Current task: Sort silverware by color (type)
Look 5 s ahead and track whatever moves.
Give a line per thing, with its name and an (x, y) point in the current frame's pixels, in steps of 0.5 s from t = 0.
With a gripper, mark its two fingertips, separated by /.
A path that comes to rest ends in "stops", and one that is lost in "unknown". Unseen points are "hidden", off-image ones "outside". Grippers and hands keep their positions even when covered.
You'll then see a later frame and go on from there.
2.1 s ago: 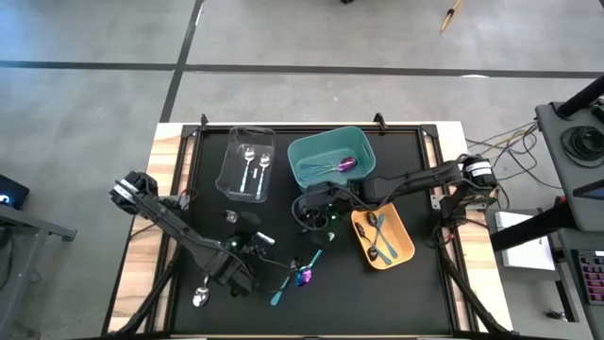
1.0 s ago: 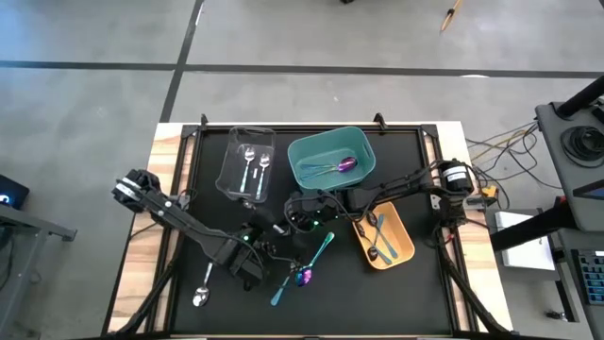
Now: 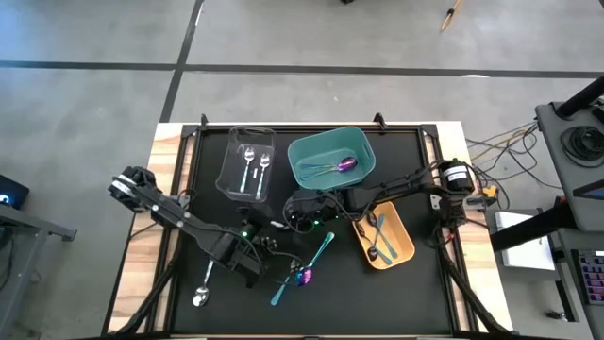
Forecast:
silver spoon: (265, 216) (264, 209) (266, 204) (278, 185) (284, 176) stops
left gripper: (255, 205)/(265, 210) (223, 178)/(238, 183) (213, 174)/(239, 173) (241, 174)/(247, 188) (257, 176)/(263, 191) (277, 173)/(283, 187) (278, 174)/(287, 185) (284, 172)/(290, 185) stops
right gripper: (282, 224)/(283, 229) (284, 216)/(284, 221) (283, 212)/(283, 217) (284, 196)/(282, 201) (287, 187)/(285, 191) (289, 189)/(286, 194) (293, 184)/(290, 189) stops

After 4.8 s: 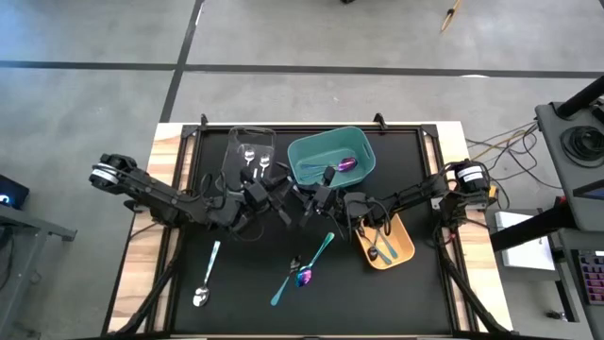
silver spoon: (287, 177) (287, 177) (289, 180) (280, 175) (249, 155) (243, 158) (245, 158) (246, 156) (248, 156) (250, 158) (249, 163)
left gripper: (287, 176)/(290, 180) (287, 176)/(290, 180) (289, 178)/(292, 182) (280, 172)/(282, 176) (252, 151)/(254, 156) (245, 155)/(249, 158) (244, 155)/(249, 158) (244, 155)/(249, 158) (245, 156)/(250, 159) (247, 158)/(252, 161) (246, 162)/(251, 165)
right gripper: (293, 184)/(290, 189) (293, 183)/(290, 190) (295, 181)/(289, 192) (298, 178)/(291, 190) (307, 171)/(300, 183) (324, 154)/(316, 166) (338, 146)/(330, 156) (350, 145)/(343, 154) (359, 145)/(352, 154) (364, 145)/(358, 153) (364, 145)/(358, 153)

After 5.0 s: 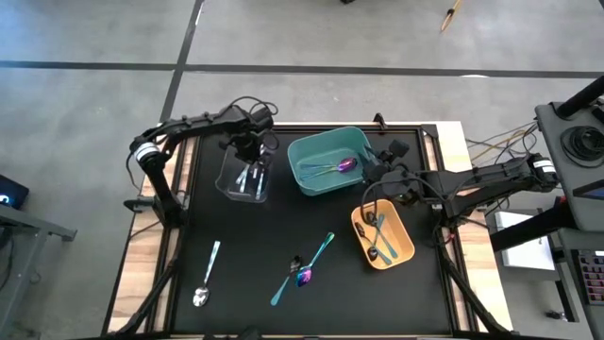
left gripper: (246, 162)/(251, 165) (245, 165)/(250, 168) (244, 165)/(251, 168) (241, 165)/(253, 169) (240, 162)/(253, 166) (241, 165)/(253, 170) (245, 184)/(254, 191) (246, 185)/(251, 193) (243, 173)/(245, 179) (242, 166)/(242, 171) (242, 166)/(242, 171)
right gripper: (364, 145)/(358, 153) (364, 145)/(358, 153) (364, 145)/(358, 153) (364, 145)/(358, 153) (364, 145)/(358, 153) (361, 149)/(355, 157) (345, 167)/(341, 176) (328, 183)/(327, 194) (314, 194)/(317, 206) (306, 208)/(313, 220) (307, 226)/(318, 237)

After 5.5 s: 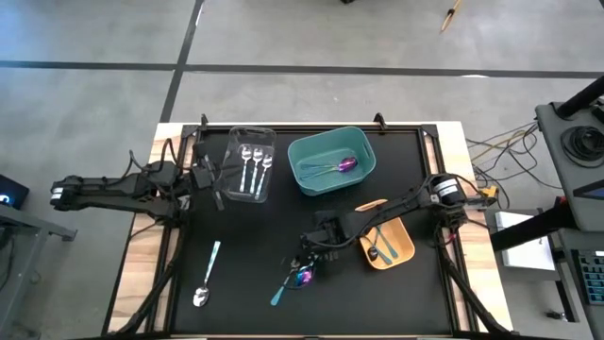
large iridescent spoon: (313, 262) (313, 262) (313, 262) (313, 260) (311, 256) (310, 251) (291, 237) (279, 236) (279, 234) (276, 225) (274, 223)
left gripper: (242, 166)/(242, 171) (242, 166)/(242, 171) (242, 166)/(242, 171) (241, 168)/(241, 173) (241, 172)/(241, 177) (240, 177)/(240, 181) (242, 185)/(242, 190) (248, 195)/(247, 198) (256, 204)/(255, 208) (262, 215)/(260, 219) (268, 218)/(266, 223)
right gripper: (309, 245)/(323, 254) (309, 250)/(322, 258) (312, 253)/(321, 259) (314, 254)/(318, 258) (313, 250)/(317, 254) (311, 246)/(315, 251) (298, 231)/(301, 236) (282, 231)/(285, 236) (279, 230)/(282, 234) (274, 223)/(277, 228) (272, 221)/(275, 226)

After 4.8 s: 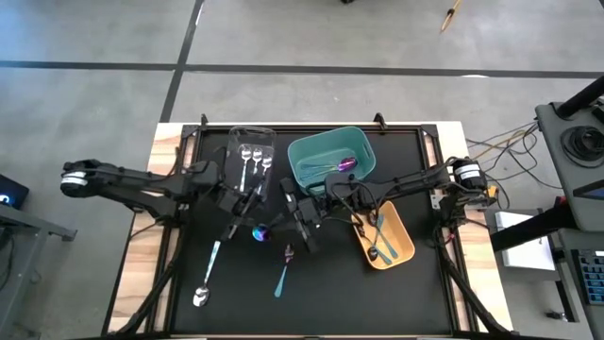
large iridescent spoon: (275, 224) (274, 222) (273, 220) (280, 208) (286, 197) (291, 189) (293, 182) (298, 171) (309, 158) (313, 155) (314, 156)
left gripper: (267, 219)/(264, 224) (270, 217)/(267, 222) (273, 215)/(271, 220) (279, 200)/(277, 205) (280, 187)/(280, 193) (279, 184)/(279, 189) (276, 181)/(276, 187) (266, 178)/(266, 183) (261, 173)/(261, 177) stops
right gripper: (273, 222)/(276, 227) (272, 220)/(275, 225) (271, 218)/(274, 223) (278, 206)/(279, 211) (284, 195)/(285, 200) (289, 187)/(289, 192) (292, 180)/(292, 185) (298, 169)/(299, 173) (310, 155)/(312, 160) (314, 152)/(317, 156) (316, 153)/(319, 156)

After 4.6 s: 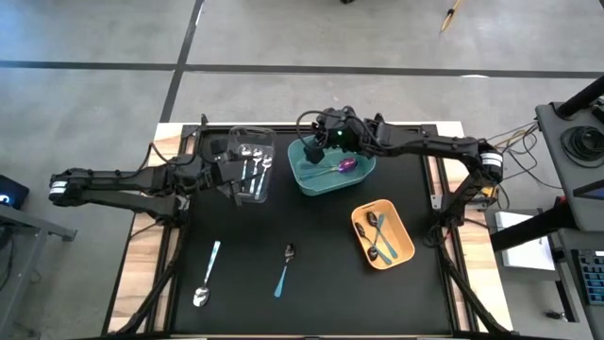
large iridescent spoon: (314, 154) (314, 157) (318, 151) (318, 152) (321, 154) (325, 156) (328, 160) (328, 161) (328, 161) (324, 162) (320, 162)
right gripper: (315, 151)/(318, 155) (316, 153)/(319, 157) (322, 146)/(325, 150) (323, 146)/(326, 151) (325, 149)/(328, 154) (327, 151)/(330, 156) (329, 156)/(332, 161) stops

